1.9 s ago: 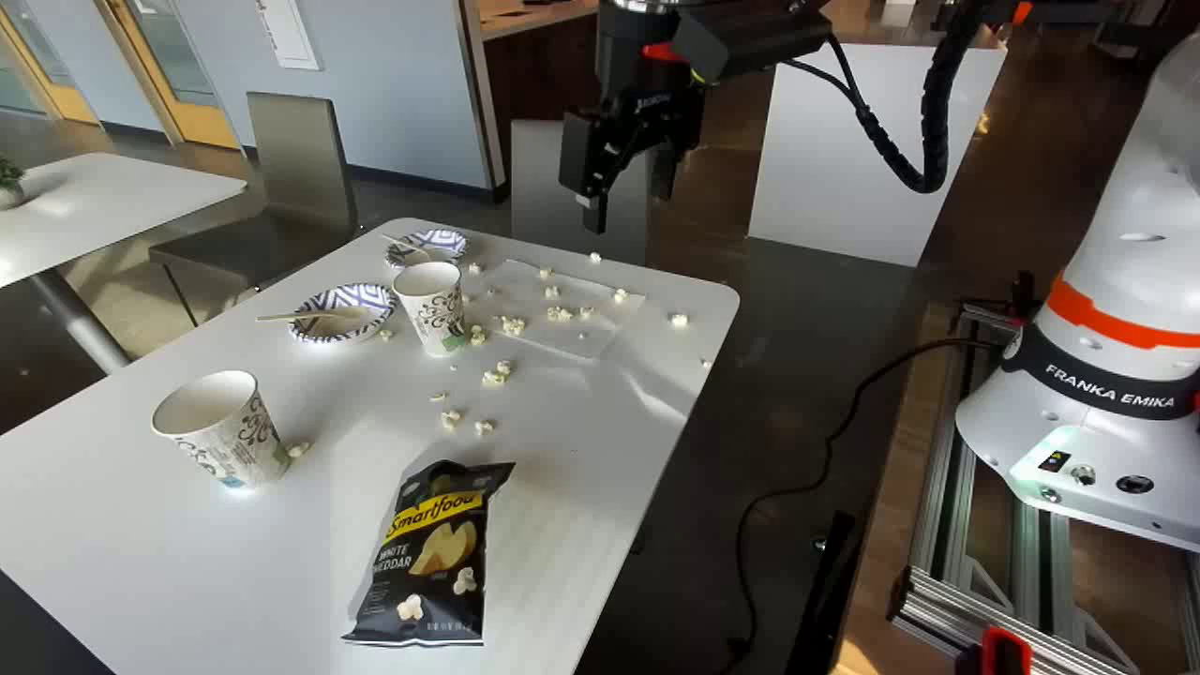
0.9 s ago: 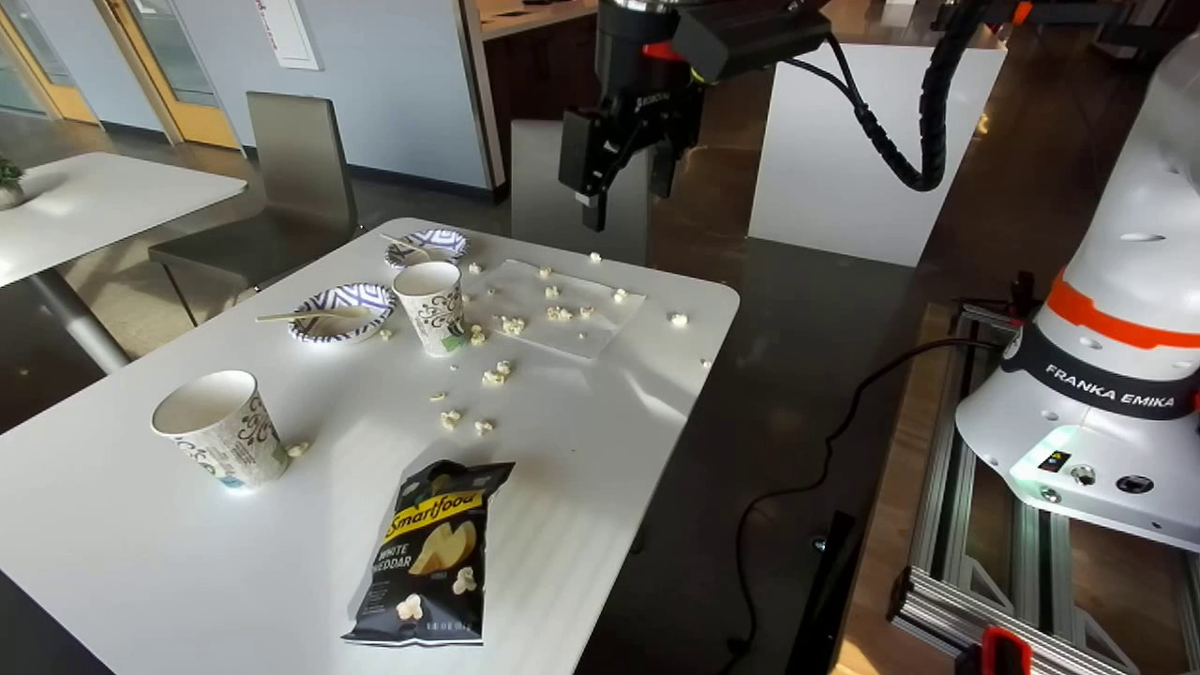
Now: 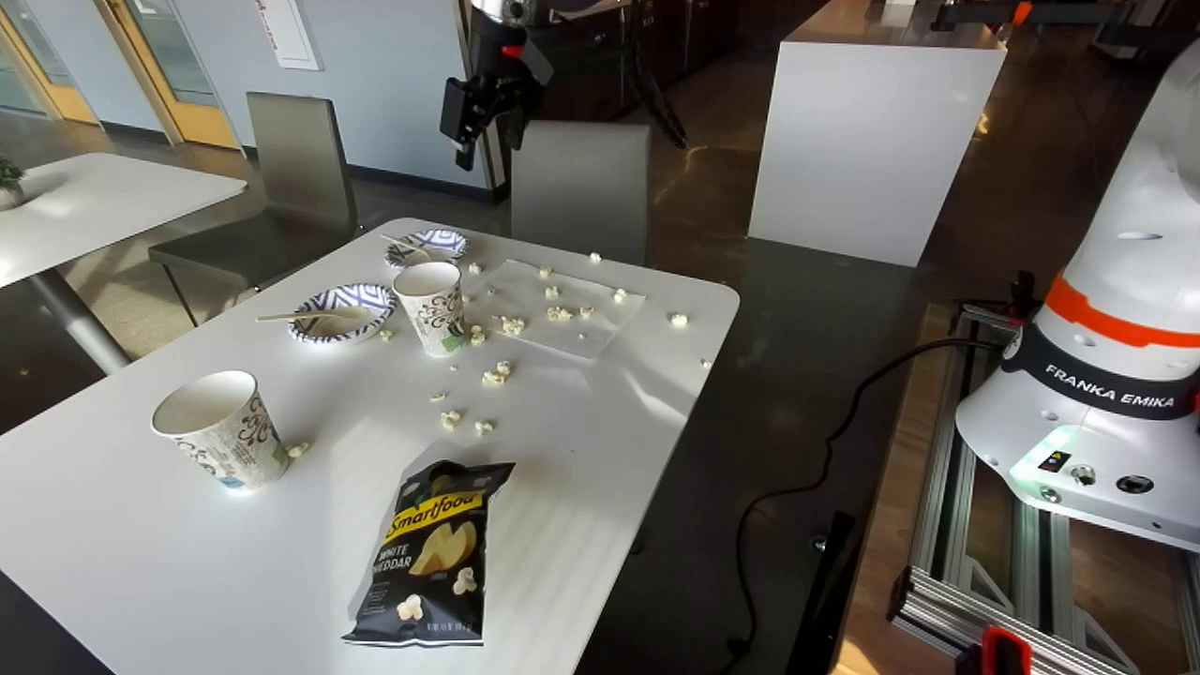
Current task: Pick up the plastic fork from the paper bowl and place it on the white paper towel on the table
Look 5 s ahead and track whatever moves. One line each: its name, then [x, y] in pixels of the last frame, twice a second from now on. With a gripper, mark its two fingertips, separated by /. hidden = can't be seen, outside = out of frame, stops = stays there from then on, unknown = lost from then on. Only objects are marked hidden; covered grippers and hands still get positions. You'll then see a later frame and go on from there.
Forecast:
gripper: [512, 145]/[468, 166] [469, 179]/[432, 197] [469, 187]/[434, 206] [465, 186]/[431, 205] [457, 191]/[422, 210] [459, 205]/[426, 226] [456, 220]/[426, 242] [442, 229]/[414, 252] [429, 240]/[414, 253] [423, 246]/[413, 255] [421, 248]/[417, 252]

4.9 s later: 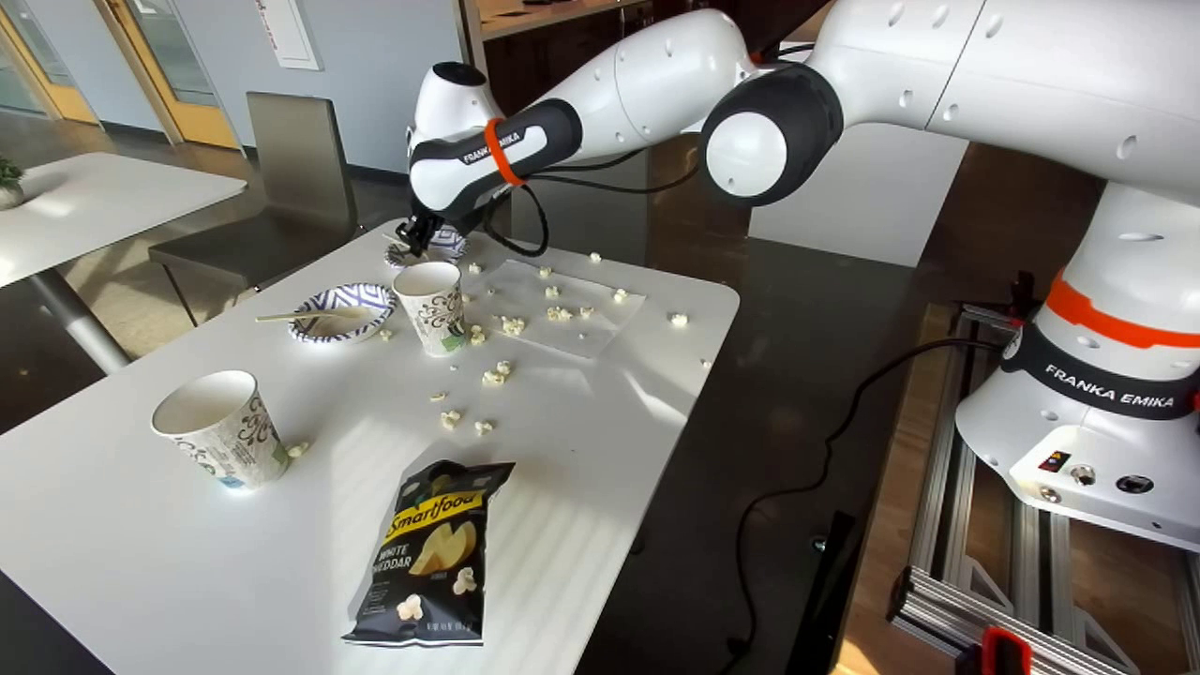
plastic fork: [413, 248] [400, 227] [414, 207] [438, 215] [464, 236] [497, 249] [521, 260] [526, 271] [531, 282] [532, 295] [530, 308]
gripper: [421, 248]/[417, 252] [406, 229]/[402, 233] [414, 200]/[409, 204] [443, 213]/[437, 217] [463, 228]/[458, 232] [522, 253]/[517, 258] [533, 252]/[528, 257] [559, 260]/[554, 265] [557, 275]/[552, 280] [538, 285]/[533, 290] [541, 284]/[522, 301]

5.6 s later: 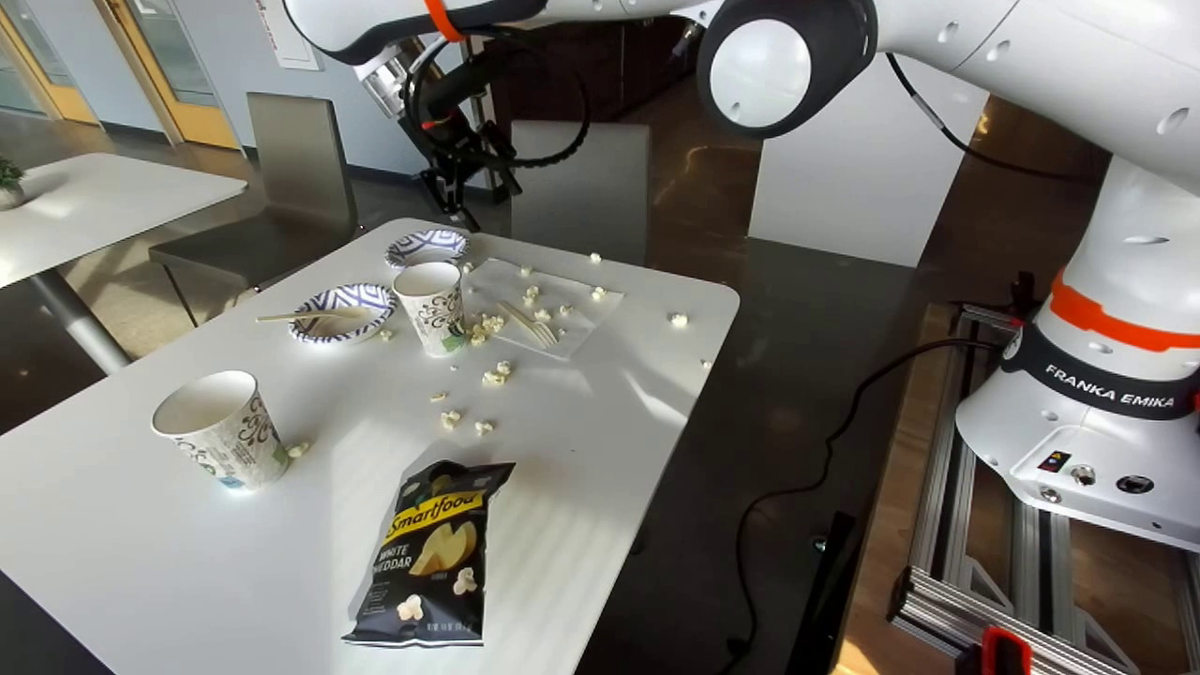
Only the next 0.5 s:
gripper: [518, 194]/[481, 229] [466, 130]/[442, 172]

